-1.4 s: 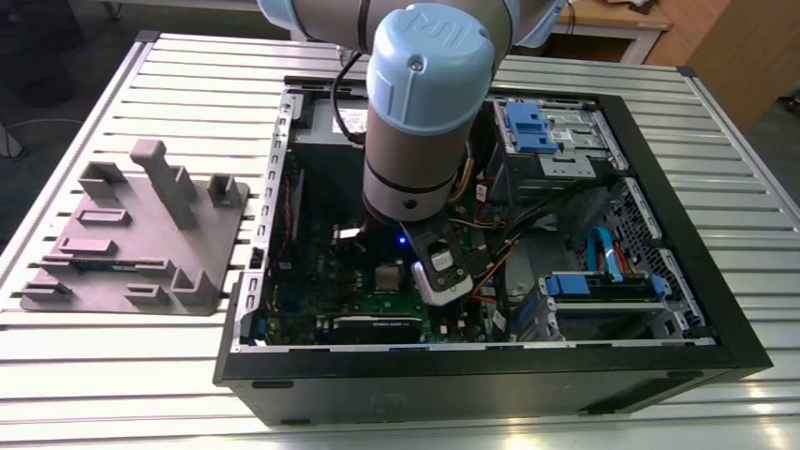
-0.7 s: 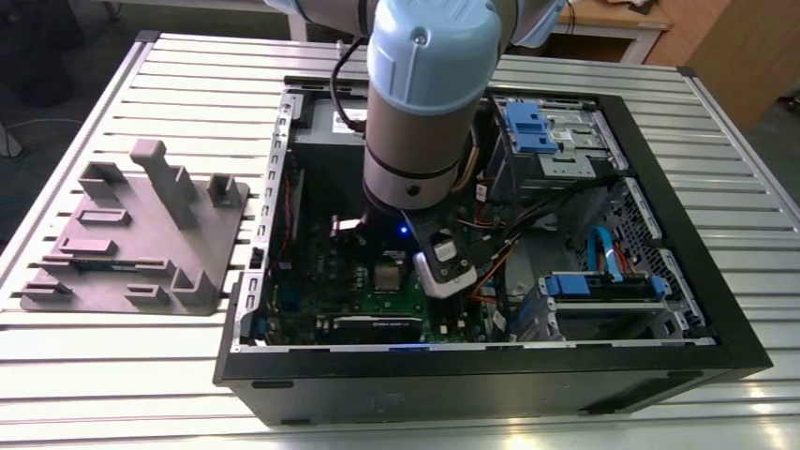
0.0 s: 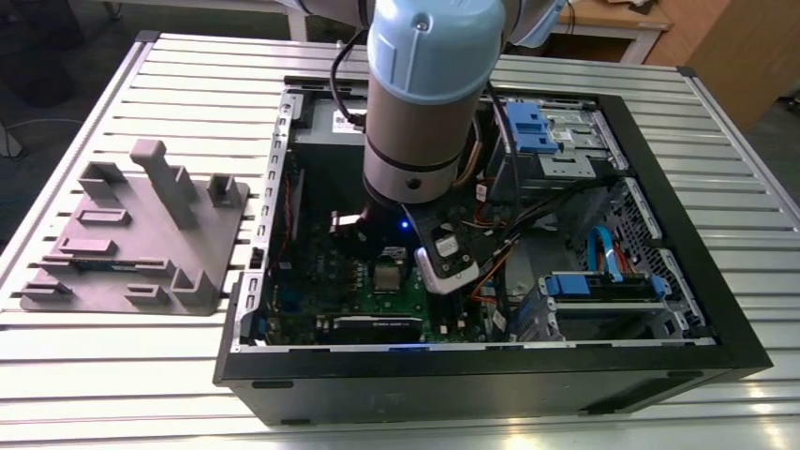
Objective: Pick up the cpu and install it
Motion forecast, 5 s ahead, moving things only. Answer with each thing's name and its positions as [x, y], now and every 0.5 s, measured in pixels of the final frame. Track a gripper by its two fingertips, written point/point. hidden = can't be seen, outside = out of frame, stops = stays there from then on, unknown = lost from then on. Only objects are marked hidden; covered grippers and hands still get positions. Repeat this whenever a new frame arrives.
gripper: [410, 277]/[377, 276] [409, 277]/[377, 276] [401, 278]/[385, 277] [394, 277]/[393, 277] stops

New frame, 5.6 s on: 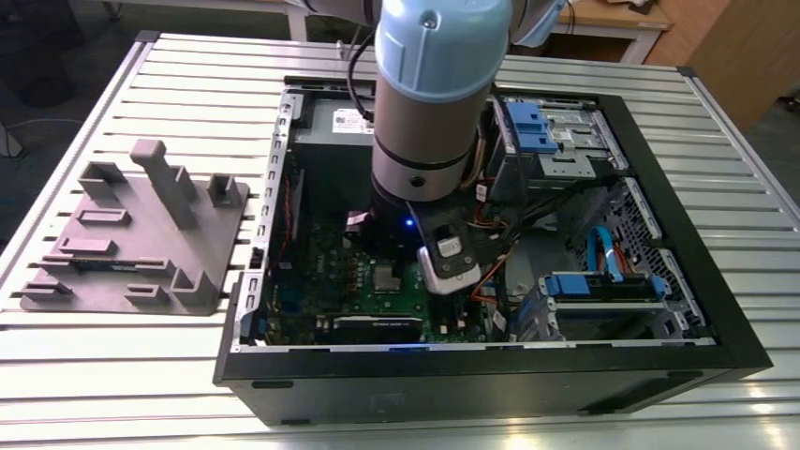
gripper: [403, 276]/[402, 276] [412, 275]/[412, 275] [417, 273]/[417, 273] stops

